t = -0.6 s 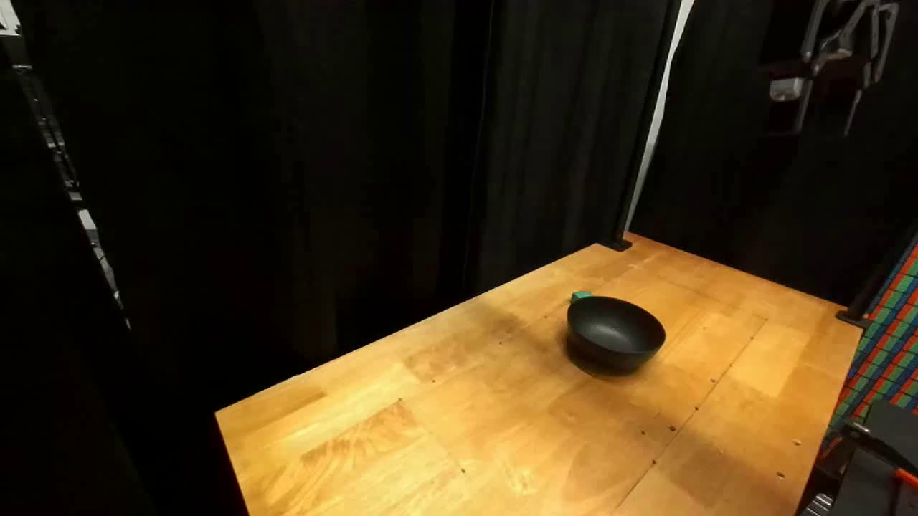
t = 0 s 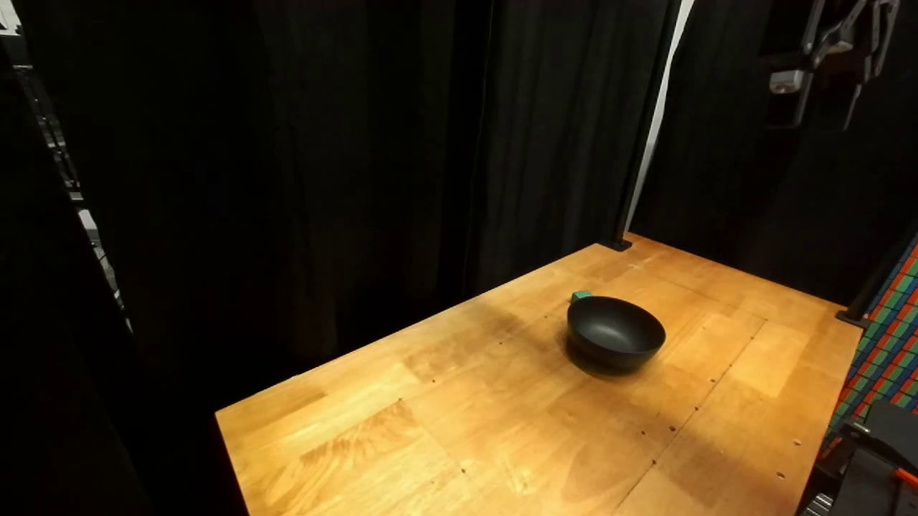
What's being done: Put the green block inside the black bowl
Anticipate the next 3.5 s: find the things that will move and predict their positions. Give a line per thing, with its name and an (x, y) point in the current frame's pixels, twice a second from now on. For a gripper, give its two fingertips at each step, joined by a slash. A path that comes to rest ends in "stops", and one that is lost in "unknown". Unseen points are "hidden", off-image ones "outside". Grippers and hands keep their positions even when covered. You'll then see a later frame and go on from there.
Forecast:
green block: (581, 301) (581, 301) (581, 301) (581, 301) (581, 301) (581, 301) (581, 301) (589, 283)
gripper: (826, 129)/(781, 126) (717, 184)/(669, 190) (630, 220)/(585, 223) (616, 239)/(573, 240) (620, 271)/(579, 270) (609, 296)/(570, 294) (602, 306)/(572, 304) (600, 298)/(580, 297)

